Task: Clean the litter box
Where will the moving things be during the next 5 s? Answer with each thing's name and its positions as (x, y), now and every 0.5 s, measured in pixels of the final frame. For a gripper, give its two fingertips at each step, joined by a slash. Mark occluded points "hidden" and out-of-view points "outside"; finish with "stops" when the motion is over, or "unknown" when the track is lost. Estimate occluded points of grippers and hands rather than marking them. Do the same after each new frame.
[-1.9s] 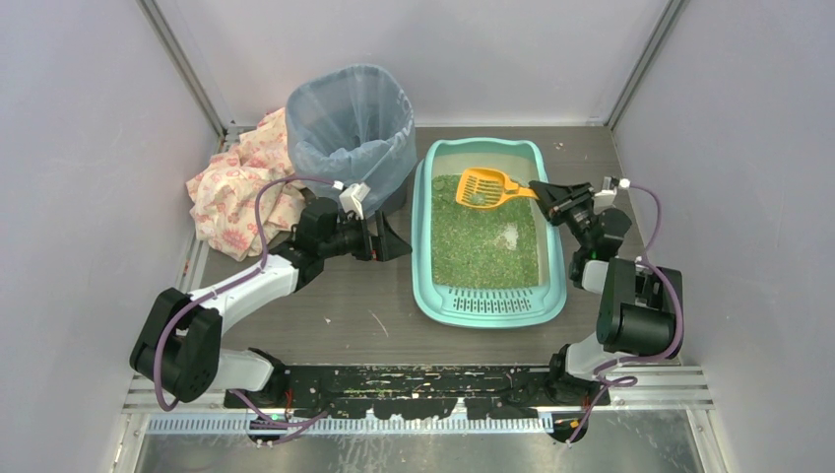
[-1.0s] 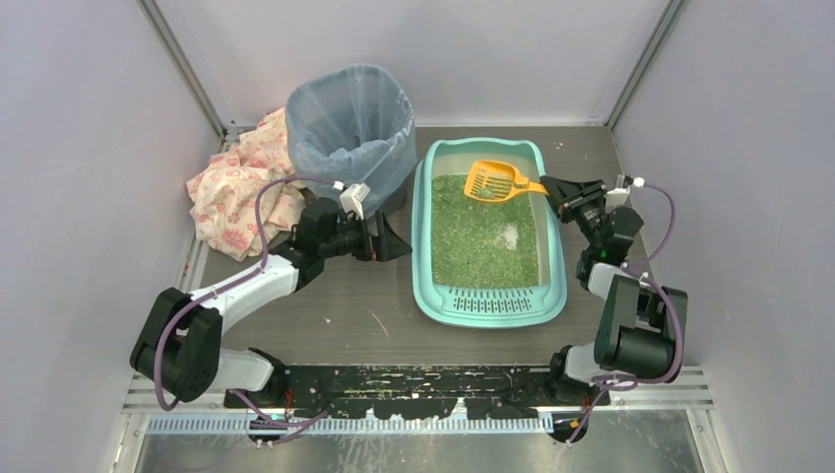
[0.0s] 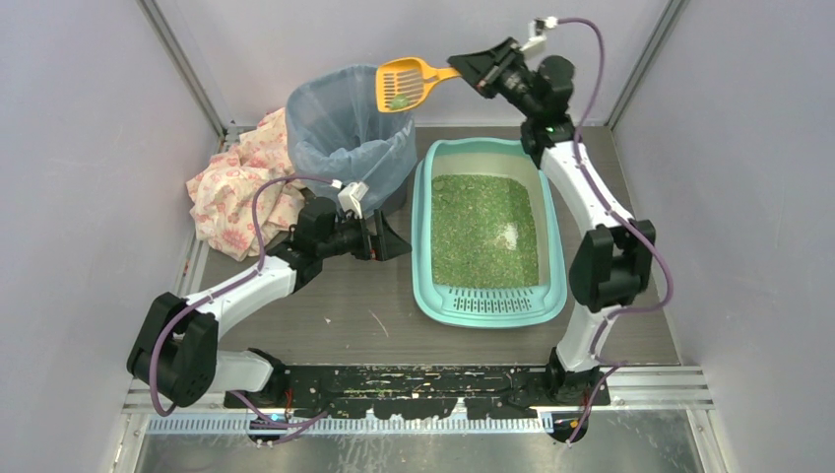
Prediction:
orange litter scoop: (420, 82) (390, 97) (383, 110) (441, 80) (498, 156) (480, 183) (484, 183) (482, 184) (476, 183) (467, 181) (463, 186)
round green litter clump: (399, 102) (375, 124) hidden hidden hidden hidden hidden hidden hidden hidden hidden
robot's right gripper: (450, 60)/(452, 63) (397, 71)/(403, 71) (375, 92)/(382, 88) (442, 64)/(450, 61) (511, 149)/(518, 151) (488, 165)/(493, 167) (493, 162)/(498, 164) (492, 167)/(497, 170) (486, 163)/(491, 166) (470, 161)/(475, 163) (464, 166)/(468, 168)

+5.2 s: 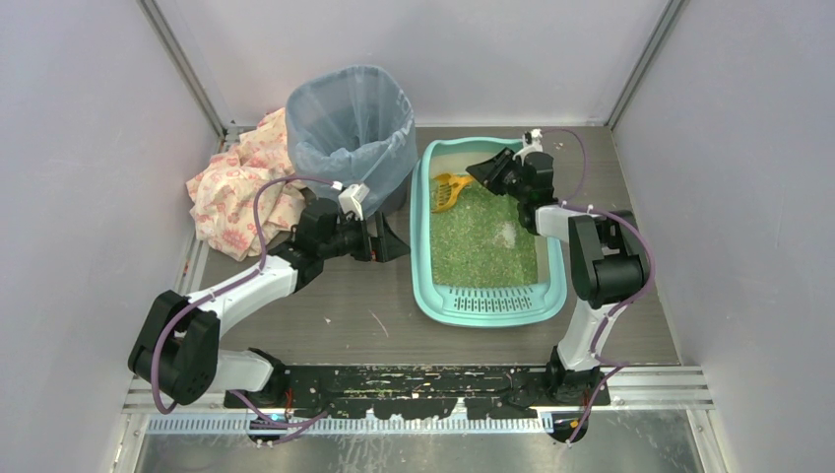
orange litter scoop: (462, 187) (463, 191) (467, 183) (475, 191) (479, 195) (466, 195) (459, 192) (461, 190) (467, 189) (471, 189) (477, 189)
robot's right gripper: (467, 170)/(470, 172) (472, 172)/(475, 175) (481, 163)/(484, 166) (496, 174)/(499, 177) (497, 174)/(501, 176) (475, 179)/(479, 182) (463, 172)/(466, 175) (470, 173)/(473, 175) (479, 172)/(482, 175) (475, 173)/(478, 175) (496, 171)/(498, 174)

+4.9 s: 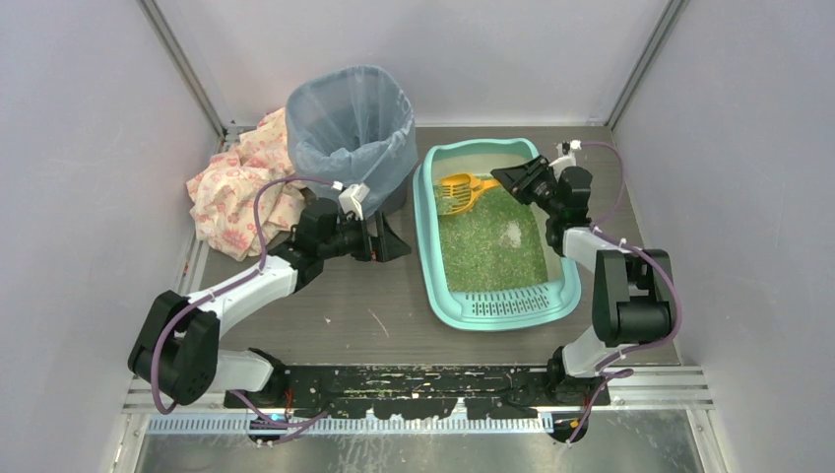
orange litter scoop: (475, 189) (489, 187) (483, 188) (472, 193) (462, 190) (464, 192) (471, 188) (484, 186) (500, 188) (500, 191) (507, 189)
small green litter clumps: hidden hidden hidden hidden hidden hidden (441, 196) (452, 193) (470, 191) (471, 192) (481, 191)
robot's right gripper: (493, 172)/(496, 175) (508, 171)/(511, 174) (494, 167)/(499, 169) (481, 173)/(487, 175) (463, 171)/(467, 172) (470, 173)/(473, 175) (485, 168)/(488, 171) (503, 168)/(506, 171) (532, 174)/(533, 177) stops

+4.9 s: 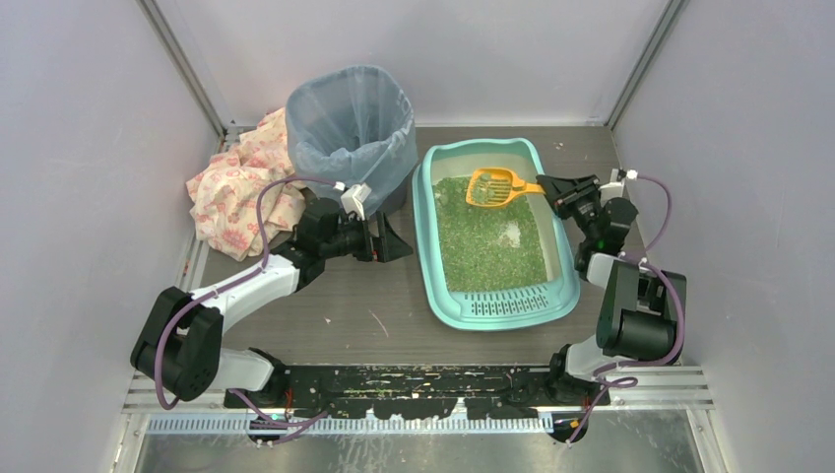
orange litter scoop: (508, 188) (504, 190) (506, 188) (500, 185) (497, 157) (460, 96) (404, 89) (376, 113) (376, 125) (433, 130) (491, 136)
small green litter clumps: (481, 191) (479, 193) (482, 191) (478, 188) (477, 159) (440, 103) (389, 98) hidden hidden hidden hidden
robot's right gripper: (537, 177)/(537, 180) (535, 179)/(536, 182) (543, 174)/(543, 177) (528, 175)/(530, 179) (532, 145)/(533, 148) (494, 70)/(495, 73) (418, 65)/(422, 67) (367, 91)/(373, 89) (355, 102)/(362, 98) (423, 47)/(430, 46) (520, 116)/(524, 118)

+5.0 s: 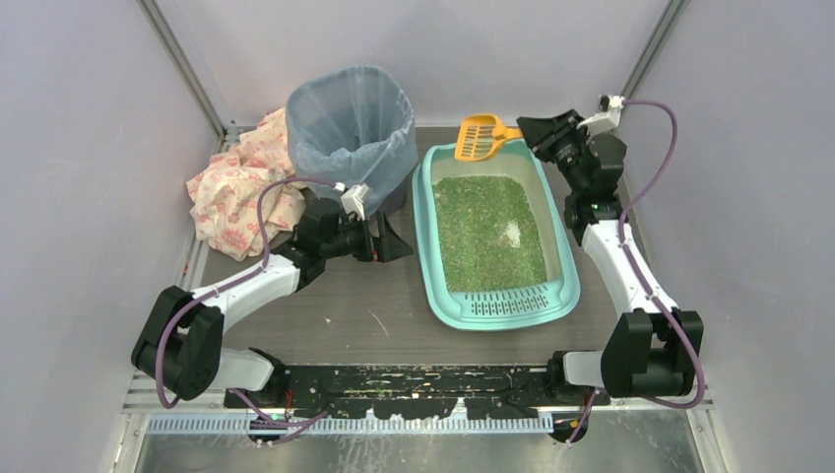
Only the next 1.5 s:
orange litter scoop: (494, 136) (487, 182) (484, 204) (483, 213)
robot's right gripper: (520, 119)/(524, 122) (507, 161)/(511, 164) (503, 164)/(528, 180) (556, 151)/(588, 170)

